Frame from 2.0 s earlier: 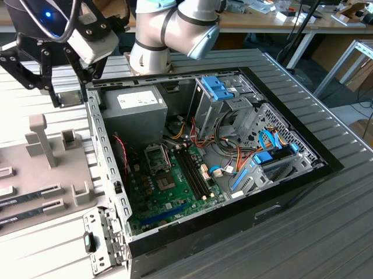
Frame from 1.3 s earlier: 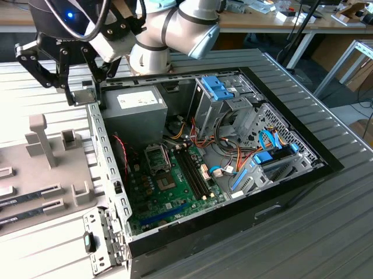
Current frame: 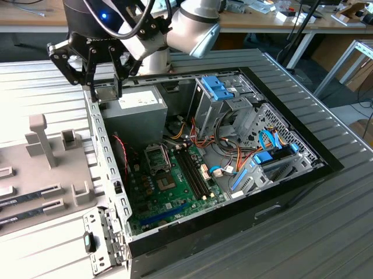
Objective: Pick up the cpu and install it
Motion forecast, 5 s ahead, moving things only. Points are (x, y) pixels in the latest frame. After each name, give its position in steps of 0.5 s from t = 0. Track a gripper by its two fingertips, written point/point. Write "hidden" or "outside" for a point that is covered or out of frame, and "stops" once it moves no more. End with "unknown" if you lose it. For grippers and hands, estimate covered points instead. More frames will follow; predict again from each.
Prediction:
square silver CPU chip: (107, 94) (112, 93) (118, 93) (124, 92) (130, 91) (136, 90) (141, 90) (146, 89) (152, 88) (156, 88) (163, 87)
gripper: (116, 94)/(93, 98) (122, 94)/(100, 98) (128, 93)/(107, 97) (133, 92)/(113, 96) (139, 92)/(118, 95) (144, 91)/(124, 95) (150, 90)/(130, 94) (154, 90)/(135, 93) (159, 89)/(141, 93) (164, 89)/(145, 92) (169, 88)/(151, 91)

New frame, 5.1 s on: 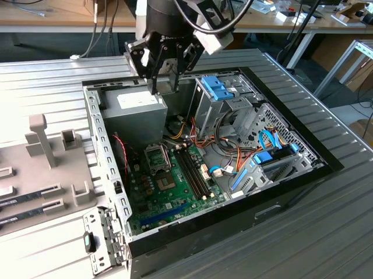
square silver CPU chip: (164, 87) (168, 87) (173, 86) (178, 86) (182, 86) (186, 85) (190, 85) (194, 84) (197, 84) (201, 83) (205, 83)
gripper: (171, 88)/(153, 91) (176, 87)/(158, 90) (180, 87)/(162, 90) (185, 86)/(168, 89) (189, 86)/(172, 89) (194, 85)/(177, 88) (197, 85)/(181, 88) (200, 84)/(184, 87) (203, 84)/(187, 87) (208, 83)/(192, 86) (212, 83)/(197, 86)

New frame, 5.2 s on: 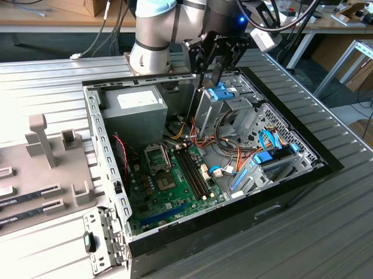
square silver CPU chip: (206, 83) (210, 82) (218, 82) (229, 81) (232, 80) (236, 80) (239, 80) (243, 79) (247, 79) stops
gripper: (213, 83)/(198, 86) (217, 82)/(202, 85) (220, 82)/(205, 85) (232, 81)/(219, 83) (239, 80)/(225, 83) (242, 80)/(229, 82) (246, 79)/(233, 82) (249, 79)/(236, 81) (253, 78)/(240, 81) stops

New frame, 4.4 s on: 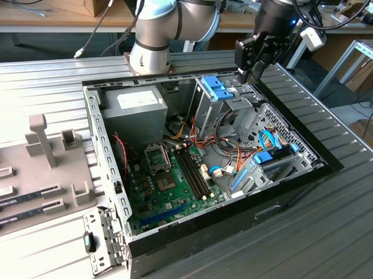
square silver CPU chip: (249, 78) (247, 79) (245, 80) (244, 81) (244, 82) (243, 83) (242, 85) (241, 87) (240, 90) (241, 93) (241, 95)
gripper: (255, 78)/(242, 81) (254, 79)/(241, 81) (250, 80)/(237, 83) (249, 81)/(236, 84) (249, 81)/(236, 84) (249, 82)/(236, 85) (248, 85)/(235, 87) (246, 86)/(232, 89) (246, 89)/(233, 91) (247, 92)/(234, 95) (247, 94)/(234, 98)

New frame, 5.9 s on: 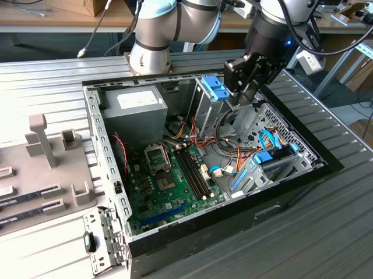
square silver CPU chip: (242, 100) (242, 103) (243, 105) (243, 108) (243, 111) (240, 114) (237, 116) (234, 117) (231, 118) (228, 120) (226, 121)
gripper: (247, 99)/(233, 102) (247, 101)/(233, 104) (247, 103)/(233, 107) (248, 106)/(234, 110) (249, 109)/(235, 113) (247, 112)/(232, 116) (243, 114)/(228, 118) (240, 115)/(225, 119) (238, 116)/(223, 120) (235, 117)/(220, 121) (232, 119)/(217, 123)

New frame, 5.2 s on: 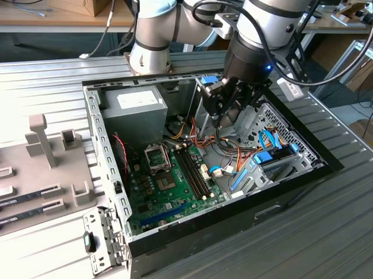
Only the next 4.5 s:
square silver CPU chip: (224, 121) (220, 125) (215, 129) (210, 133) (208, 135) (206, 137) (204, 139) (203, 142) (201, 143) (200, 144)
gripper: (230, 120)/(215, 124) (226, 123)/(210, 127) (221, 125)/(206, 130) (217, 129)/(202, 134) (214, 132)/(199, 137) (212, 134)/(197, 139) (210, 137)/(195, 141) (209, 138)/(193, 143) (207, 141)/(192, 146) (207, 142)/(191, 147)

